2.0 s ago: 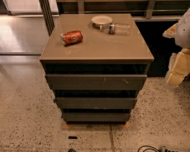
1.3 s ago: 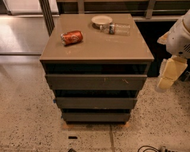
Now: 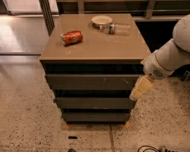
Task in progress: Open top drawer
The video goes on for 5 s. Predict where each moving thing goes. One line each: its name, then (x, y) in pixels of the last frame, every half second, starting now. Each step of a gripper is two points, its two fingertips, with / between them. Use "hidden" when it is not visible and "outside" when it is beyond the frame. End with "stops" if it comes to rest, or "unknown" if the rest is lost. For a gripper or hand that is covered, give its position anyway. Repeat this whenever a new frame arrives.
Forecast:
robot gripper with yellow fingers: (132, 99)/(142, 63) (123, 102)/(137, 69) (119, 101)/(135, 69) (118, 100)/(133, 70) (116, 104)/(128, 73) (115, 103)/(127, 73) (112, 101)/(124, 74) (111, 100)/(124, 72) (116, 94)/(130, 69) (118, 90)/(132, 70) (119, 89)/(133, 70)

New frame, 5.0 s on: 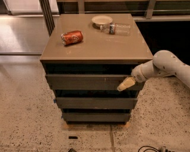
robot gripper with yellow fingers: (119, 89)/(133, 70) (119, 89)/(133, 70) (119, 89)/(133, 70) (118, 92)/(132, 72) (115, 97)/(132, 74) (113, 105)/(128, 81) (111, 105)/(126, 80) (109, 101)/(124, 78) (109, 97)/(124, 75) (110, 90)/(124, 70) (110, 88)/(124, 68)

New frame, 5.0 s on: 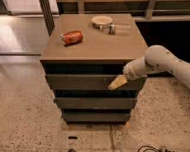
grey top drawer: (96, 77) (96, 78) (96, 79) (96, 81) (96, 82) (95, 85) (96, 91) (96, 92) (96, 96) stops
robot gripper with yellow fingers: (110, 88)/(124, 68) (108, 93)/(121, 72) (109, 96)/(121, 76) (109, 97)/(121, 78) (108, 99)/(120, 80) (106, 103)/(118, 81) (105, 109)/(118, 87) (107, 119)/(117, 94) (112, 126)/(121, 102) (112, 128)/(121, 103) (112, 129)/(121, 103)

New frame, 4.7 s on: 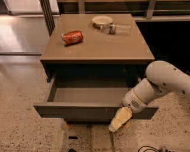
robot gripper with yellow fingers: (112, 129)/(121, 103) (112, 129)/(122, 103) (113, 129)/(122, 103) (113, 129)/(122, 103) (113, 129)/(122, 103) (114, 129)/(122, 103) (114, 129)/(123, 103) (114, 129)/(123, 103) (114, 130)/(123, 104) (115, 131)/(123, 105) (114, 132)/(122, 106)

